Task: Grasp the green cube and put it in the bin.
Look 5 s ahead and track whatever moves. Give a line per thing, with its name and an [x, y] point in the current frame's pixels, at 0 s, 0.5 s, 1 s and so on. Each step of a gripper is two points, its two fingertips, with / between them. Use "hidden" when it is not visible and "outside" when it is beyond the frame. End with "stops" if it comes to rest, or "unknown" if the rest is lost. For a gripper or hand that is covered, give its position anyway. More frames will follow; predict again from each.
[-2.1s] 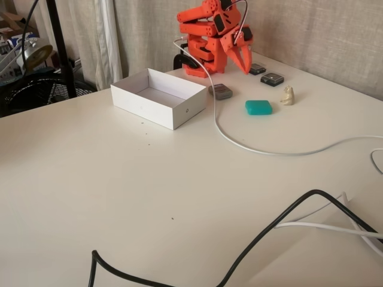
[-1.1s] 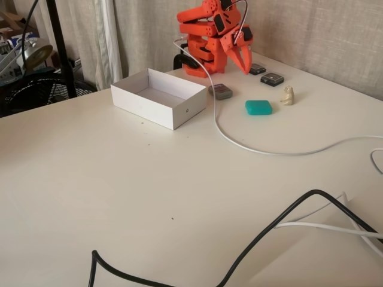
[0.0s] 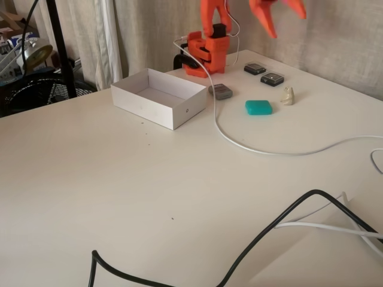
teal rounded case: [259, 108] [259, 108] [259, 108] [259, 108] [257, 107] [257, 106] [249, 104] [210, 93] [172, 83] [168, 97] [167, 109]
orange robot gripper: [275, 38]/[304, 18] [266, 58]/[293, 48] [256, 78]/[281, 78] [247, 98]/[270, 108] [247, 101]/[268, 112] [248, 103]/[266, 114] [243, 100]/[257, 111] [206, 90]/[216, 99] [170, 79]/[175, 86] [171, 85]/[177, 87] [211, 61]/[216, 56]

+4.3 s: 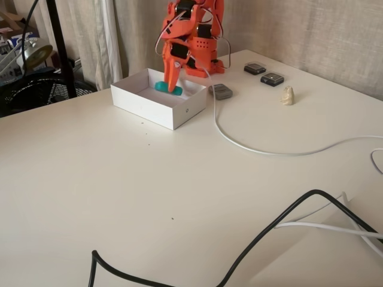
teal rounded case: [168, 88] [167, 109] stops
orange robot gripper: [167, 85]/[171, 92] [177, 83]/[186, 79] [264, 27]/[262, 22] [252, 55]/[264, 45] [245, 74]/[257, 68] [244, 75]/[248, 73] stops

